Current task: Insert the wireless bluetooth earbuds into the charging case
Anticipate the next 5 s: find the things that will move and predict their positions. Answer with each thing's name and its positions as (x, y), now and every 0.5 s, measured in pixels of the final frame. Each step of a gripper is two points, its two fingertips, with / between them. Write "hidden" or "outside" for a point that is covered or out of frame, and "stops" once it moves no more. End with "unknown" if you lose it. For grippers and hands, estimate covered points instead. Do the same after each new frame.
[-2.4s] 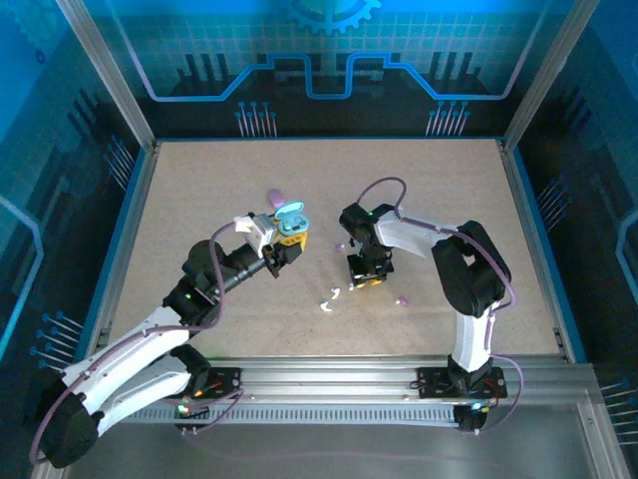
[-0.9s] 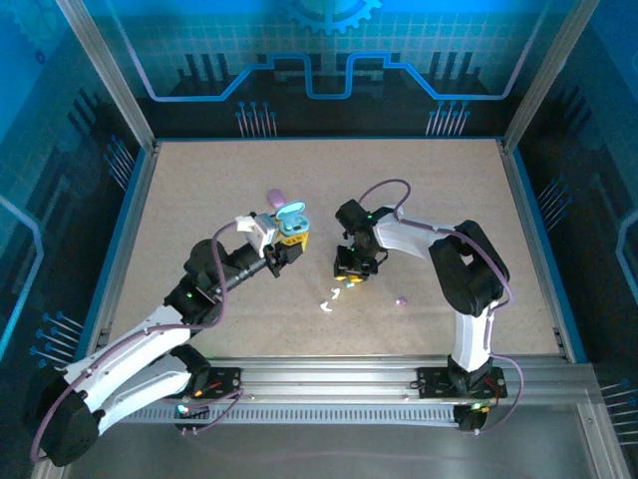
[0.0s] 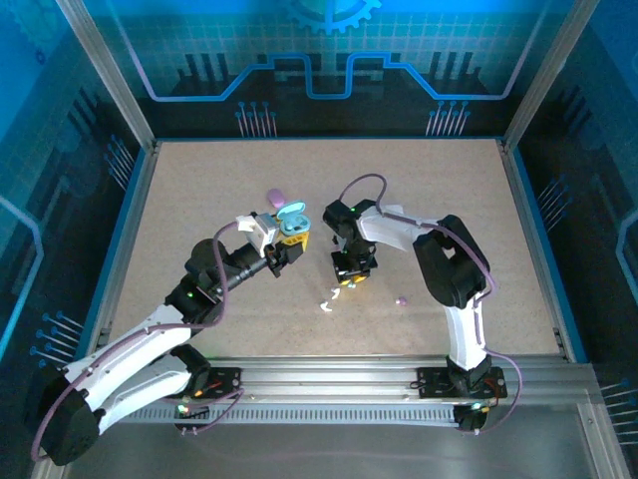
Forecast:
teal charging case: (292, 218) (292, 218) (301, 222) (312, 228) (316, 230) stops
teal earbud: (351, 285) (352, 285) (353, 257) (343, 236) (333, 234) (329, 235) (326, 235) (325, 235) (324, 235) hidden hidden
robot's left gripper: (296, 220)/(306, 231) (296, 220)/(306, 231) (302, 222)/(312, 233) (316, 230)/(324, 241) (320, 234)/(327, 246) (321, 233)/(328, 245) (321, 233)/(328, 245) (320, 233)/(327, 245) (319, 230)/(326, 243) stops
robot's right gripper: (345, 282)/(354, 280) (348, 282)/(354, 281) (349, 251)/(354, 251) (337, 225)/(342, 225) (325, 227)/(329, 228) (323, 229)/(327, 230) (321, 230)/(327, 231) (320, 229)/(329, 229) (342, 199)/(354, 203) (322, 206)/(334, 211) (324, 222)/(334, 228)

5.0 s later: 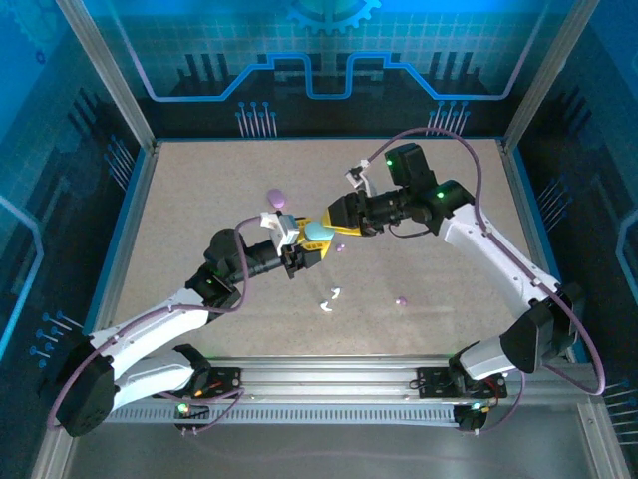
teal charging case: (318, 232) (317, 229) (326, 225) (342, 218) (350, 213) stops
white charging case: hidden hidden hidden hidden (393, 212) (393, 212) (393, 212) (393, 212) (393, 212) (390, 217) (384, 223)
robot's left gripper: (322, 227)/(328, 240) (322, 224)/(329, 238) (319, 223)/(330, 244) (295, 213)/(320, 240) (267, 211)/(298, 221) (266, 214)/(297, 224) (267, 216)/(297, 221) (264, 215)/(294, 218) (263, 217)/(291, 222) (264, 216)/(293, 222) (269, 217)/(296, 223)
robot's right gripper: (324, 223)/(334, 228) (319, 231)/(323, 236) (324, 230)/(327, 234) (356, 212)/(361, 216) (349, 206)/(354, 210) (347, 211)/(353, 215) (349, 211)/(360, 217) (370, 194)/(385, 199) (382, 186)/(396, 191) (380, 204)/(394, 208) (376, 220)/(392, 220)

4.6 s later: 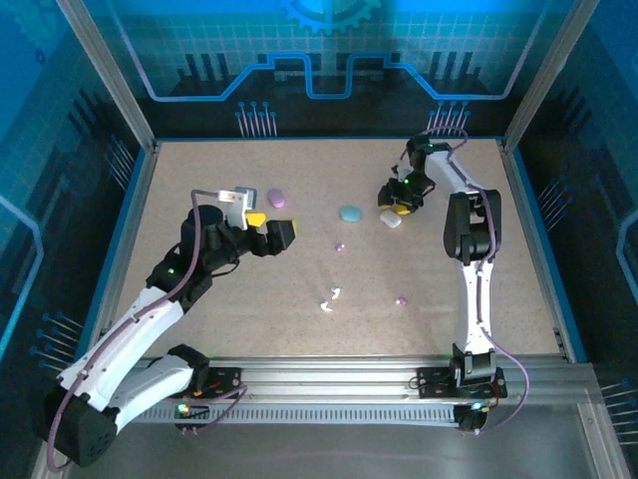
white charging case: (390, 219) (383, 225) (381, 225) (379, 225) (378, 226) hidden hidden hidden (338, 220) stops
robot's left gripper: (265, 216)/(294, 222) (269, 217)/(297, 223) (271, 219)/(298, 224) (271, 219)/(299, 224) (274, 214)/(297, 215) (306, 216)/(319, 217) (326, 223)/(336, 227) (331, 225)/(336, 227) (333, 226)/(336, 227) (337, 224)/(339, 225) (336, 225)/(342, 228)
robot's right gripper: (380, 208)/(394, 212) (376, 223)/(393, 222) (373, 225)/(393, 222) (377, 227)/(391, 225) (363, 219)/(375, 214) (340, 239)/(347, 223) (337, 234)/(344, 217) (334, 234)/(341, 217) (341, 241)/(351, 218) (340, 232)/(348, 214) (338, 234)/(345, 217)

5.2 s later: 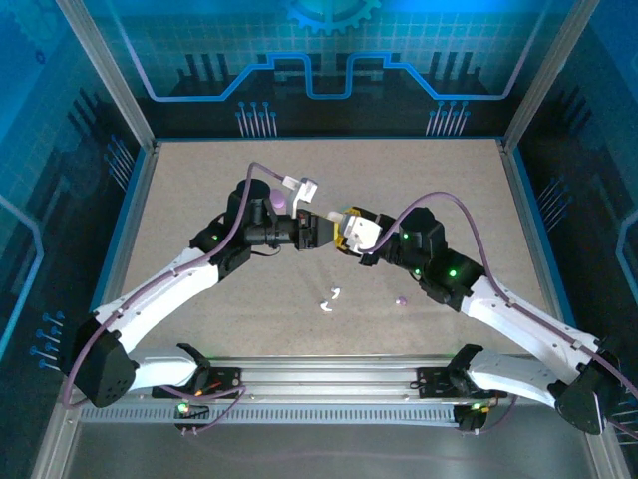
white charging case: (336, 219) (336, 218) (330, 217) (323, 216) (316, 216) (307, 217) (298, 218) (290, 221) (283, 224) stops
robot's left gripper: (337, 226)/(342, 228) (339, 228)/(342, 229) (323, 228)/(326, 233) (322, 217)/(326, 224) (323, 217)/(326, 224) (324, 223)/(327, 230) (307, 224)/(311, 230) (292, 225)/(297, 232) (284, 229)/(289, 236) stops
robot's right gripper: (337, 233)/(344, 215) (337, 235)/(345, 214) (351, 204)/(366, 185) (334, 221)/(346, 213) (329, 218)/(341, 211) (325, 208)/(338, 203) (371, 192)/(387, 192) (354, 268)/(371, 271) (327, 280)/(343, 281) (329, 286)/(345, 286) (332, 288)/(343, 288)

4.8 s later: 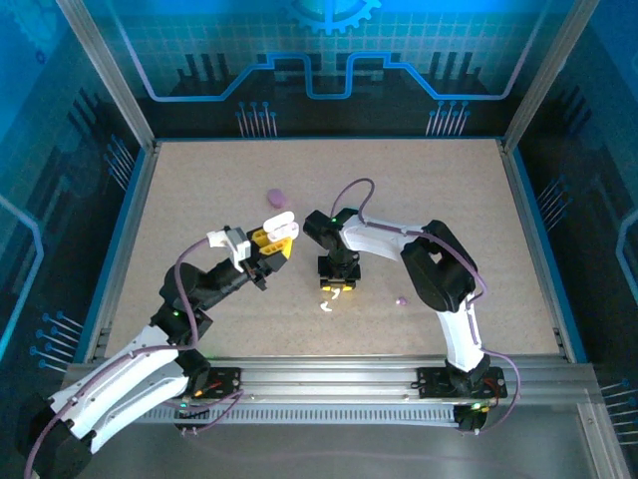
white charging case: (281, 226) (283, 226) (286, 226) (287, 226) (295, 227) (314, 229) (320, 226) stops
white earbud: (335, 293) (338, 293) (339, 292) (341, 292) (353, 256) hidden hidden hidden hidden hidden hidden
robot's left gripper: (285, 230)/(290, 237) (287, 231)/(292, 237) (290, 231)/(294, 237) (291, 231)/(295, 237) (298, 231)/(303, 237) (317, 235)/(321, 241) (322, 231)/(326, 236) stops
robot's right gripper: (330, 288)/(343, 288) (333, 289)/(344, 288) (333, 290)/(345, 288) (335, 290)/(344, 288) (348, 251)/(357, 250) (357, 210)/(366, 207) (334, 213)/(343, 209) (326, 215)/(334, 210) (321, 220)/(329, 215) (318, 225)/(326, 220) (321, 221)/(328, 216)

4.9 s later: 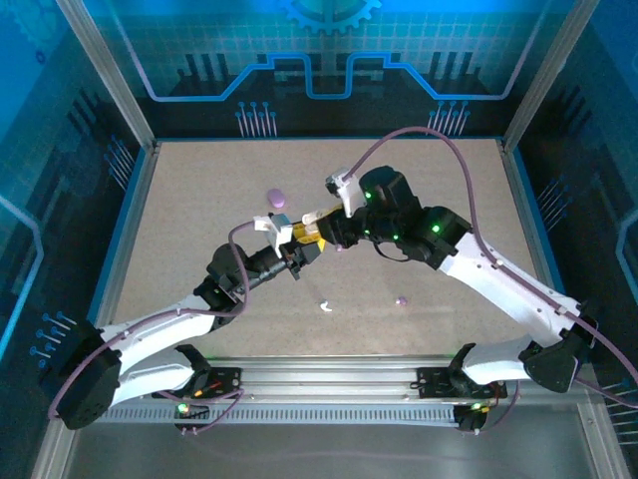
white charging case: (316, 223) (315, 222) (304, 217) (294, 215) (287, 214) (287, 216) (287, 216) (293, 219) (307, 222) (312, 220) (313, 220)
robot's left gripper: (320, 227)/(324, 232) (319, 226)/(323, 232) (305, 222)/(310, 227) (292, 218)/(298, 223) (289, 220)/(295, 224) (289, 220)/(295, 225) (289, 220)/(295, 225) (292, 222)/(298, 226) (310, 229)/(315, 233) (316, 224)/(321, 230) (317, 225)/(322, 230)
robot's right gripper: (319, 223)/(326, 218) (320, 222)/(326, 218) (358, 221)/(366, 219) (361, 277)/(369, 276) (358, 289)/(367, 287) (357, 290)/(369, 287) (357, 290)/(366, 288) (361, 274)/(370, 273) (355, 202)/(365, 199) (328, 208)/(337, 203) (321, 209)/(330, 204)

